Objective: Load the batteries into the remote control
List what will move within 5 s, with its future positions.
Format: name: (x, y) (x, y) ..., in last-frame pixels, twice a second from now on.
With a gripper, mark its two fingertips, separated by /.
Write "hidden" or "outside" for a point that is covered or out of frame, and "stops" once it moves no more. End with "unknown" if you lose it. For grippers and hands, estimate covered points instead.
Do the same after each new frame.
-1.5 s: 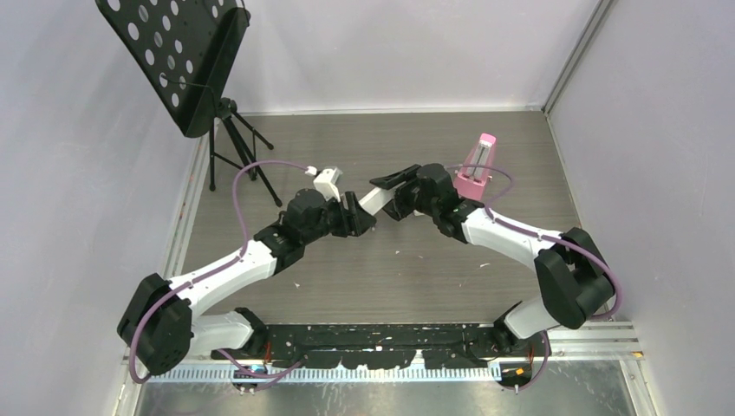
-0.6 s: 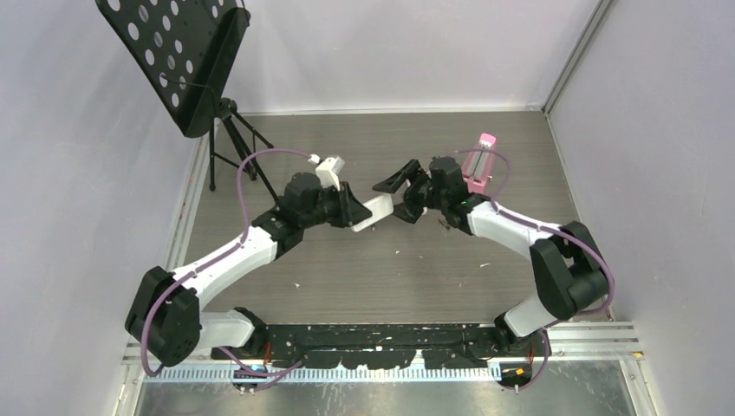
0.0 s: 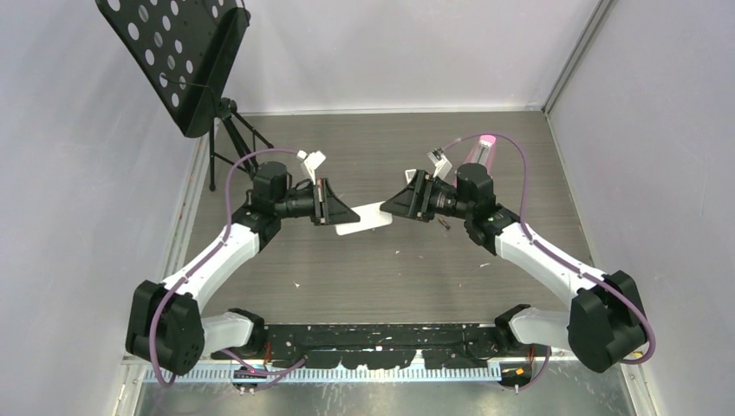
white remote control: (363, 218) (362, 217) (361, 216) (361, 216) (357, 213) (357, 213) (356, 213) (353, 216) (348, 220) stops
white battery cover: (384, 214) (384, 213) (385, 212) (385, 211) (379, 208) (379, 208) (379, 208) (380, 209) (391, 225) (400, 243) (402, 248)
robot's left gripper: (358, 217)/(360, 217) (358, 217)/(359, 217) (356, 216)/(356, 216) (354, 215)/(355, 214) (350, 212)/(351, 211) (350, 213)/(351, 212) (349, 213)/(351, 212) (347, 216)/(349, 215) (342, 220)/(344, 219) stops
robot's right gripper: (382, 207)/(392, 211) (382, 212)/(386, 213) (380, 213)/(381, 213) (381, 210)/(383, 210) (384, 204)/(387, 207) (378, 208)/(385, 213) (380, 213)/(382, 214) (384, 214)/(384, 214) (389, 218)/(389, 218) (399, 249)/(404, 252) (399, 233)/(414, 238)

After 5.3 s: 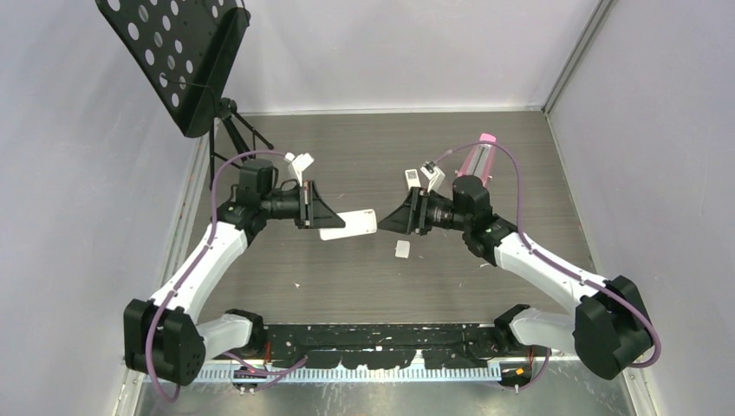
white remote control: (348, 224) (348, 217) (346, 204) (338, 203) (330, 205) (319, 204) (314, 204) (314, 204) (324, 203) (335, 201) (336, 200)
small dark battery: hidden (373, 224) (373, 224) (373, 224) (373, 224) hidden hidden hidden (380, 188) (380, 184) hidden
robot's left gripper: (343, 223)/(345, 223) (343, 218)/(344, 218) (349, 211)/(350, 209) (343, 210)/(345, 210) (331, 212)/(333, 214) (322, 209)/(325, 211) (317, 210)/(321, 212) (318, 209)/(322, 210) (329, 209)/(332, 210) (340, 207)/(342, 208) (339, 207)/(341, 208)
robot's right gripper: (380, 223)/(389, 223) (365, 211)/(365, 211) (364, 200)/(364, 200) (371, 197)/(378, 199) (387, 210)/(401, 215) (367, 224)/(381, 225) (373, 222)/(375, 222) (383, 219)/(384, 219) (381, 183)/(382, 182) (381, 178)/(381, 178) (398, 176)/(399, 176)

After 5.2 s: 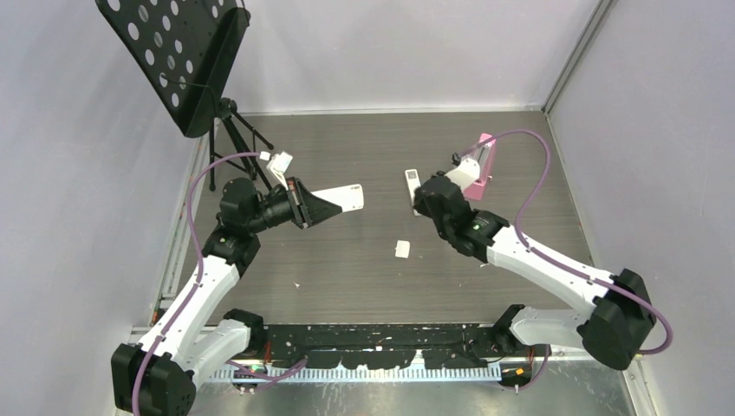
small dark battery: hidden hidden hidden hidden hidden hidden (443, 224) (411, 182) (368, 180) (361, 182) (362, 180)
robot's right gripper: (419, 191)/(419, 192) (446, 234)/(447, 235) (449, 242)/(450, 243) (448, 227)/(466, 238) (437, 232)/(457, 234) (438, 220)/(446, 221) (441, 221)/(443, 221) (415, 177)/(416, 177) (364, 180)/(366, 179) (361, 183)/(363, 182) (356, 183)/(366, 179)

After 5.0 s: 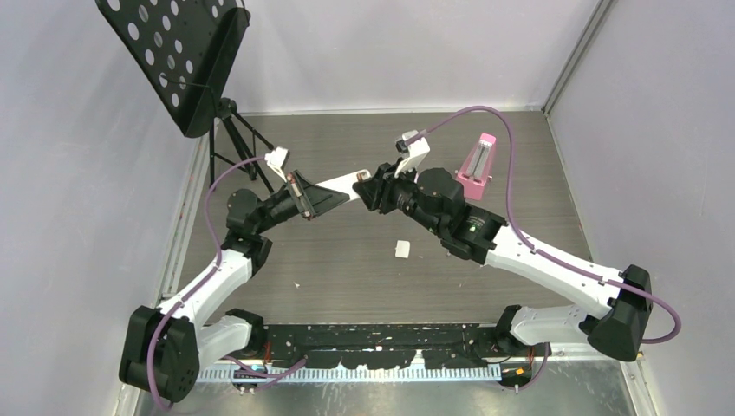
white remote control: (343, 188) (342, 186) (340, 182) (338, 177) (337, 173) (336, 170) (335, 168) (339, 175) (336, 191) (337, 196) (340, 199)
small dark battery: (362, 180) (362, 179) (359, 174) (356, 169) (354, 165) (352, 161) hidden (356, 168) (352, 185) (353, 190) (356, 195)
robot's left gripper: (348, 196)/(349, 195) (347, 194)/(347, 193) (343, 187)/(343, 187) (341, 182)/(342, 182) (341, 179)/(342, 179) (341, 178)/(341, 177) (342, 169)/(341, 166) (344, 181)/(344, 179) (339, 198)/(342, 197) (341, 202)/(343, 201) (343, 205)/(345, 203)
robot's right gripper: (356, 183)/(365, 179) (362, 172)/(380, 169) (385, 141)/(398, 159) (352, 148)/(362, 170) (344, 151)/(352, 167) (344, 154)/(350, 165) (346, 150)/(348, 153) (367, 151)/(379, 164) (437, 216)/(458, 228) (447, 246)/(461, 253) (447, 248)/(453, 251)

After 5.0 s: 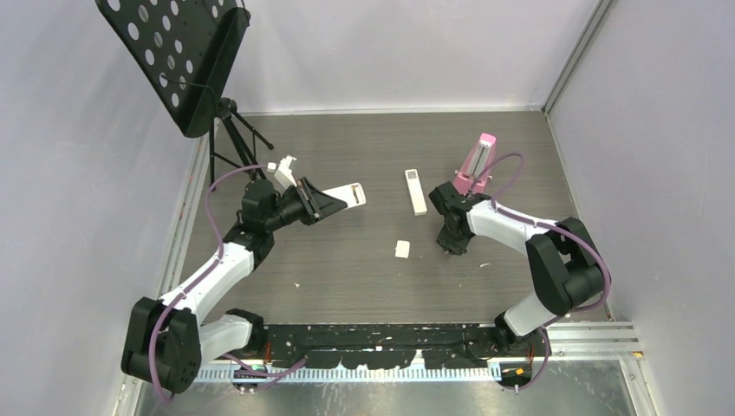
white remote control: (340, 199) (344, 205) (373, 227) (376, 228) (378, 229) (378, 229) (378, 229) (378, 223) (375, 208) (374, 199) (374, 199)
small dark battery: (452, 249) hidden hidden (396, 233) (396, 233) (396, 232) (395, 232) (397, 225) (396, 203) (394, 191) hidden
small dark battery: (356, 194) (360, 203) (387, 228) (391, 230) (393, 231) (393, 231) (393, 231) (393, 224) (391, 204) (390, 192) (390, 192)
robot's left gripper: (343, 205)/(345, 203) (347, 211)/(350, 210) (375, 233)/(377, 231) (378, 235)/(380, 233) (378, 236)/(380, 233) (378, 236)/(380, 233) (379, 236)/(380, 234) (380, 234)/(381, 231) (380, 211)/(379, 207) (379, 204)/(378, 199) (379, 203)/(378, 199)
robot's right gripper: (447, 248)/(454, 251) (449, 248)/(450, 249) (431, 231)/(431, 232) (400, 239)/(401, 239) (399, 238)/(400, 238) (397, 237)/(400, 237) (395, 234)/(400, 235) (386, 224)/(411, 230) (400, 194)/(417, 211) (396, 186)/(405, 200) (391, 188)/(398, 199)

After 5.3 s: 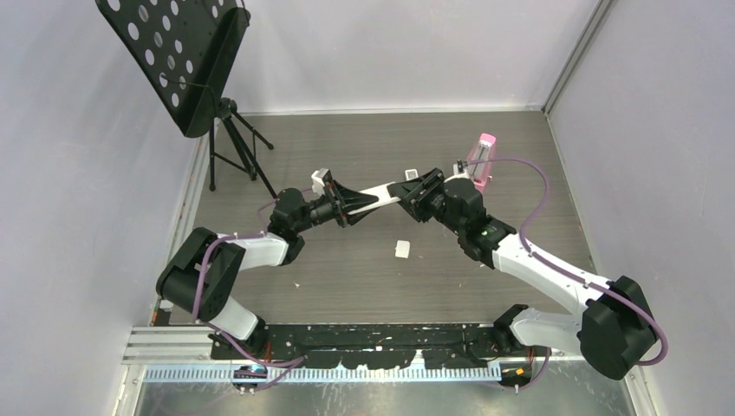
white remote control: (373, 199) (372, 198) (373, 199) (377, 202) (374, 205) (370, 209) (367, 212) (352, 220) (339, 227) stops
small dark battery: hidden hidden hidden (399, 198) (396, 202) (393, 207) (389, 212) (372, 222) (358, 230) stops
small dark battery: (389, 192) (388, 190) hidden (395, 199) (392, 203) (389, 208) (385, 212) (368, 221) (354, 229) stops
robot's left gripper: (379, 203)/(378, 198) (379, 202)/(378, 198) (379, 202)/(378, 198) (381, 208)/(381, 205) (380, 220)/(380, 218) (378, 223)/(378, 221) (370, 219)/(370, 217) (348, 228)/(350, 225) (338, 236)/(341, 234) stops
robot's right gripper: (390, 187)/(395, 197) (386, 187)/(389, 192) (383, 183)/(391, 201) (393, 189)/(399, 199) (394, 209)/(399, 213) (392, 220)/(393, 221) (392, 216)/(398, 219) (406, 223)/(425, 225) (404, 239)/(424, 224) (401, 264)/(409, 241) (405, 261)/(411, 240)

